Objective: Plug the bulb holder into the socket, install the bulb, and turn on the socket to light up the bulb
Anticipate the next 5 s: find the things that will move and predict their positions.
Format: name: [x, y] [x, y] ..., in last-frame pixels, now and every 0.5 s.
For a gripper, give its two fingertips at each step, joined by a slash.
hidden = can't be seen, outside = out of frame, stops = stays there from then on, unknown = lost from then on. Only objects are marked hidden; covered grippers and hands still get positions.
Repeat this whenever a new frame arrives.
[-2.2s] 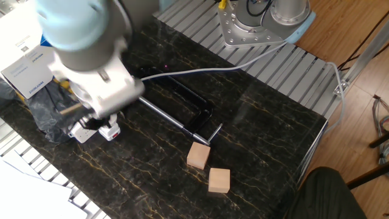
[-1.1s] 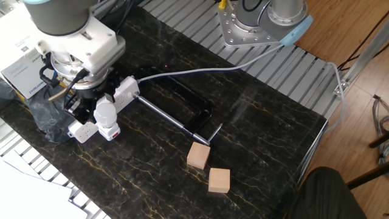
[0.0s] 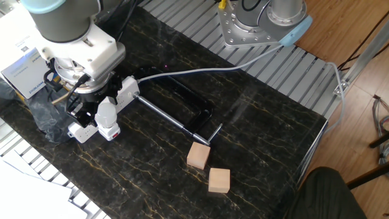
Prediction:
gripper: [114, 103]/[95, 123] [116, 105]/[98, 123] [115, 106]/[98, 123] [117, 106]/[99, 123] [114, 108]/[100, 121] [113, 110]/[104, 118] [109, 115]/[108, 115] stops

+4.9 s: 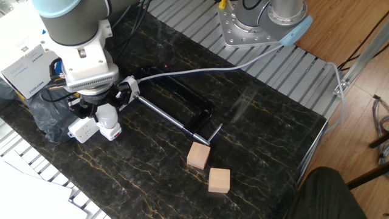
gripper: [110, 116]/[110, 116] [109, 116]/[108, 117] [108, 114]/[107, 114] [107, 114]/[106, 114] [105, 116]/[105, 116] [116, 118]/[99, 118] [119, 116]/[93, 116] [122, 115]/[91, 118] [128, 111]/[98, 121] [124, 109]/[97, 123] [118, 111]/[95, 127]

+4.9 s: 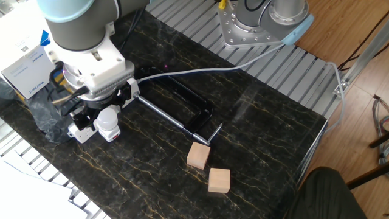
gripper: [119, 110]/[95, 126] [117, 114]/[96, 128] [115, 116]/[102, 126] [118, 117]/[106, 124] [124, 116]/[104, 126] [126, 112]/[98, 130] [118, 106]/[96, 126] [117, 104]/[96, 123] [119, 107]/[98, 126] [118, 110]/[101, 125] [115, 112]/[102, 122]

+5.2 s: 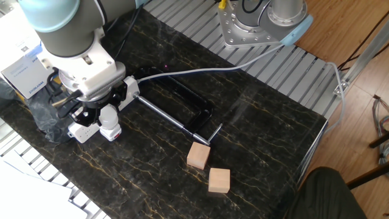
gripper: [115, 112]/[103, 121] [113, 114]/[104, 119] [112, 115]/[104, 119] [110, 117]/[106, 119] [109, 118]/[107, 119] [108, 117]/[107, 117] [109, 117]/[109, 117] [108, 118]/[108, 118] [109, 120]/[109, 120] [113, 119]/[106, 118] [118, 119]/[99, 116]

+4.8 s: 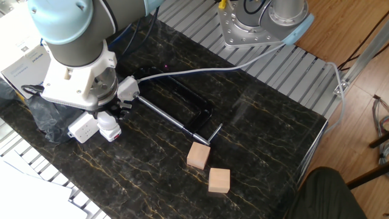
gripper: [116, 119]/[102, 117] [117, 116]/[96, 114] [117, 116]/[94, 114] [125, 117]/[100, 118] [121, 114]/[95, 121] [116, 114]/[89, 127] [118, 113]/[94, 129] [120, 113]/[98, 128] [117, 116]/[102, 127] [115, 117]/[105, 124] [112, 118]/[107, 121]

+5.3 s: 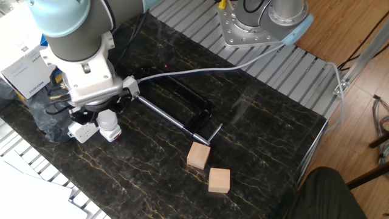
gripper: [111, 119]/[109, 120] [111, 119]/[110, 119] [110, 120]/[109, 120] [108, 121]/[107, 121] [106, 120]/[105, 120] [111, 123]/[105, 121] [118, 124]/[100, 120] [121, 123]/[95, 118] [120, 122]/[92, 118] [114, 132]/[105, 131] [120, 146]/[119, 146]

